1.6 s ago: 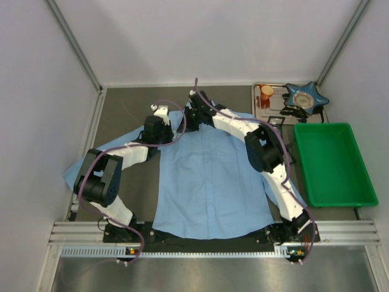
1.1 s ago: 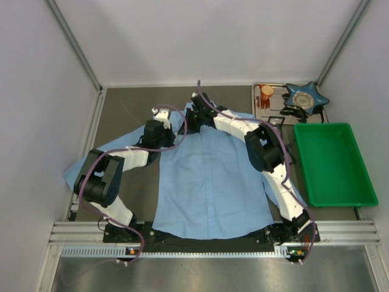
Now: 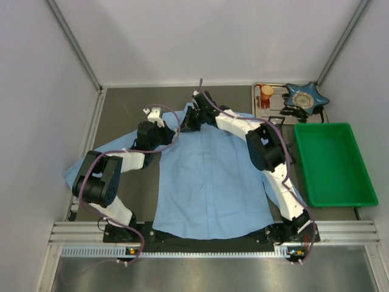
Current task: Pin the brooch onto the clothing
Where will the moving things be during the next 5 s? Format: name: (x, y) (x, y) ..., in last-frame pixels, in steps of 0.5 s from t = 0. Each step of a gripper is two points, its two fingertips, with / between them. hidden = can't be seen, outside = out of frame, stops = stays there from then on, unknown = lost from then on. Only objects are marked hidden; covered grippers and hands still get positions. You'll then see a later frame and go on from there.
robot's right gripper: (178, 132)/(178, 132) (178, 132)/(178, 132) (179, 134)/(179, 134) (180, 134)/(180, 134) (180, 136)/(180, 136) (179, 135)/(179, 135) (178, 135)/(178, 135) (178, 134)/(178, 134) (178, 132)/(179, 133) (176, 126)/(183, 129) (183, 131)/(189, 132)

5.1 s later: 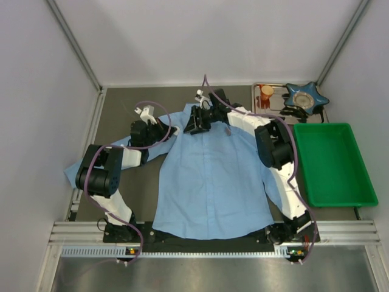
round white brooch: (177, 130) (176, 131) (176, 132) (175, 127) (175, 122) (176, 118) (177, 118) (178, 123) (179, 134) (181, 142) (183, 141)
robot's left gripper: (176, 128)/(176, 128) (176, 128)/(176, 128) (175, 129)/(175, 129) (170, 127)/(170, 127) (173, 120)/(173, 120) (175, 114)/(175, 114) (176, 114)/(176, 114) (169, 110)/(173, 115) (172, 123)/(174, 131) (178, 131)/(179, 138) (183, 138)/(183, 144)
robot's right gripper: (184, 132)/(190, 134) (184, 132)/(189, 131) (180, 127)/(184, 128) (180, 126)/(184, 127) (182, 118)/(183, 117) (182, 113)/(182, 111) (178, 117)/(179, 117) (181, 124)/(181, 124) (184, 136)/(184, 136) (185, 141)/(185, 141) (185, 140)/(185, 140)

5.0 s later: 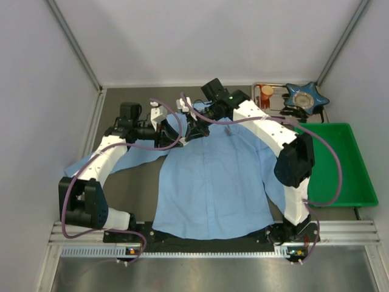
round white brooch: (183, 141) (183, 144) (183, 142) (183, 140) (174, 131) (172, 131) hidden hidden hidden (175, 130) (176, 130)
robot's left gripper: (183, 139)/(183, 144) (183, 141)/(183, 142) (184, 143)/(184, 143) (182, 141)/(182, 141) (172, 131)/(172, 131) (171, 132)/(171, 132) (175, 133)/(175, 133) stops
robot's right gripper: (185, 140)/(185, 140) (185, 143)/(185, 143) (184, 141)/(184, 141) (182, 133)/(182, 126) (185, 125)/(190, 122) (178, 128)/(184, 127) (181, 130)/(181, 130) (179, 130)/(179, 130) stops

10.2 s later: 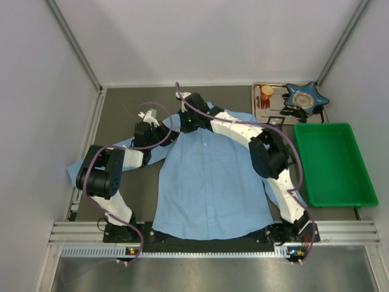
round white brooch: (177, 131) (177, 129) (176, 130) (176, 131) (176, 131) (177, 131) (179, 129) (182, 131) (184, 136) (183, 139) (183, 141)
robot's left gripper: (180, 133)/(180, 133) (177, 131)/(177, 131) (177, 132)/(177, 132) (178, 133)/(178, 133) (178, 133)/(178, 133) (178, 132)/(178, 132) (180, 130)/(180, 130) (182, 131)/(182, 131) (183, 137)/(183, 137) (185, 141)/(185, 141) (182, 140)/(183, 144)
robot's right gripper: (181, 131)/(181, 131) (179, 126)/(186, 124) (182, 136)/(188, 134) (185, 138)/(189, 131) (181, 138)/(182, 131) (181, 136)/(181, 136) (183, 141)/(184, 133) (193, 131)/(193, 123) (188, 129)/(188, 125) (186, 142)/(185, 139) (186, 141)/(186, 141)

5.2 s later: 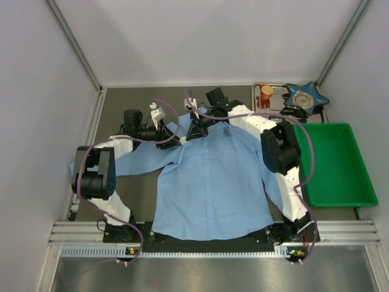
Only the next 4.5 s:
robot's right gripper: (186, 139)/(186, 139) (185, 137)/(185, 137) (184, 135)/(184, 134) (188, 139)/(188, 133) (184, 144)/(184, 138) (183, 144)/(182, 140) (183, 146)/(183, 141) (185, 149)/(184, 143) (185, 145)/(186, 138) (187, 149)/(187, 143)

